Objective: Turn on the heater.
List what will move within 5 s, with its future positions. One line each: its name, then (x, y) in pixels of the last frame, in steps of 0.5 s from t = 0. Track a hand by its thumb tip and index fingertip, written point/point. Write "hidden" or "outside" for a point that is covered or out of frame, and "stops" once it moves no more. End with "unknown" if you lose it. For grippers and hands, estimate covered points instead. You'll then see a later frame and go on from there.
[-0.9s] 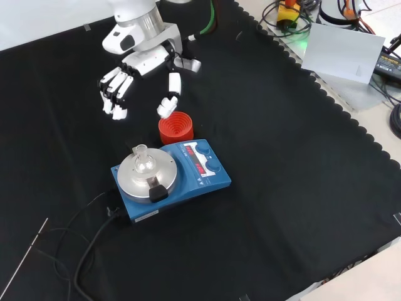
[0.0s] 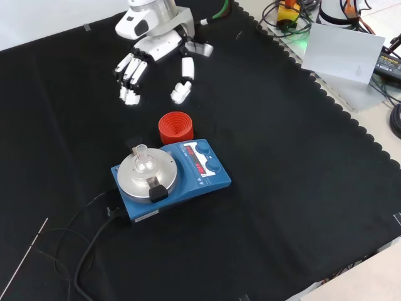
white robot hand: (177, 101)/(132, 102) (196, 95)/(149, 100) (200, 95)/(158, 107) (208, 91)/(173, 112) (216, 88)/(188, 117) (227, 84)/(202, 119) (239, 83)/(212, 119) (244, 88)/(218, 124) (243, 98)/(219, 134) (238, 108)/(214, 145) (238, 114)/(215, 150)

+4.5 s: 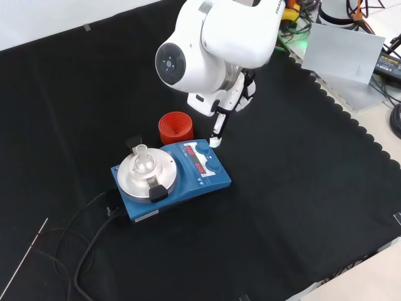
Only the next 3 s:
white robot hand: (238, 108)/(214, 145) (238, 114)/(215, 150) (238, 119)/(215, 155) (237, 122)/(214, 158) (234, 126)/(212, 162) (236, 127)/(215, 163) (237, 127)/(217, 164)

